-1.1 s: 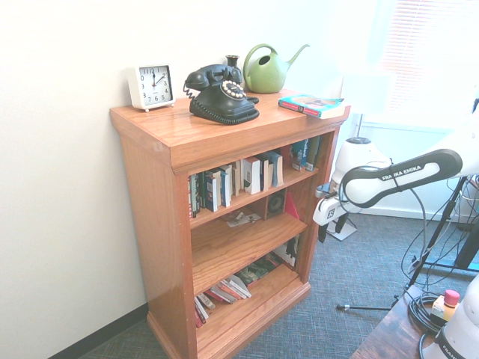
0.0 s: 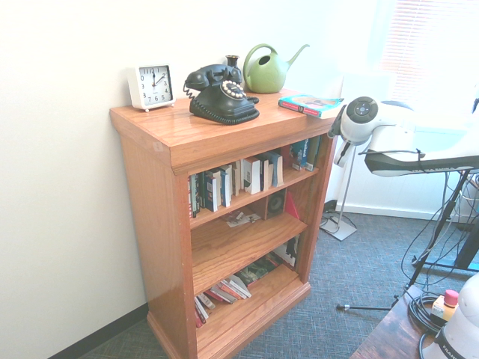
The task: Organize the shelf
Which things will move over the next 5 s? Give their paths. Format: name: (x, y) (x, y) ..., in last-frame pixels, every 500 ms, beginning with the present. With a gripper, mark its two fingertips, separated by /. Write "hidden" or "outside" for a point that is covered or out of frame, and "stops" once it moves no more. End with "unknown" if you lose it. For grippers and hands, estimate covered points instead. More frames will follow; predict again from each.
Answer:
teal and red book: (311, 105) (311, 105) (311, 105) (311, 105) (311, 105) (311, 105) (311, 104) (318, 100) (331, 105) (353, 123) (359, 146)
robot gripper: (338, 155)/(349, 135) (335, 134)/(343, 112) (332, 125)/(338, 103) (324, 123)/(329, 101) (319, 120)/(323, 101) (318, 116)/(322, 103) (318, 113)/(320, 105) (324, 108)/(327, 100) (336, 112)/(340, 104) (357, 130)/(362, 123) (362, 152)/(368, 146)

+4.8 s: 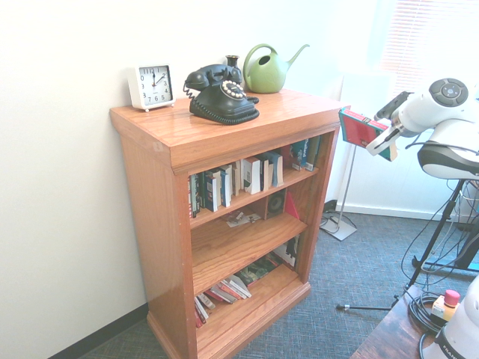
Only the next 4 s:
teal and red book: (367, 135) (347, 163) (329, 174) (302, 167) (290, 168) (287, 167) (284, 166) (281, 165) (279, 166)
robot gripper: (370, 141)/(376, 135) (351, 169)/(357, 163) (332, 182)/(338, 176) (305, 174)/(311, 169) (293, 174)/(299, 169) (289, 173)/(295, 168) (285, 171)/(291, 167) (281, 170)/(287, 165) (277, 172)/(292, 162)

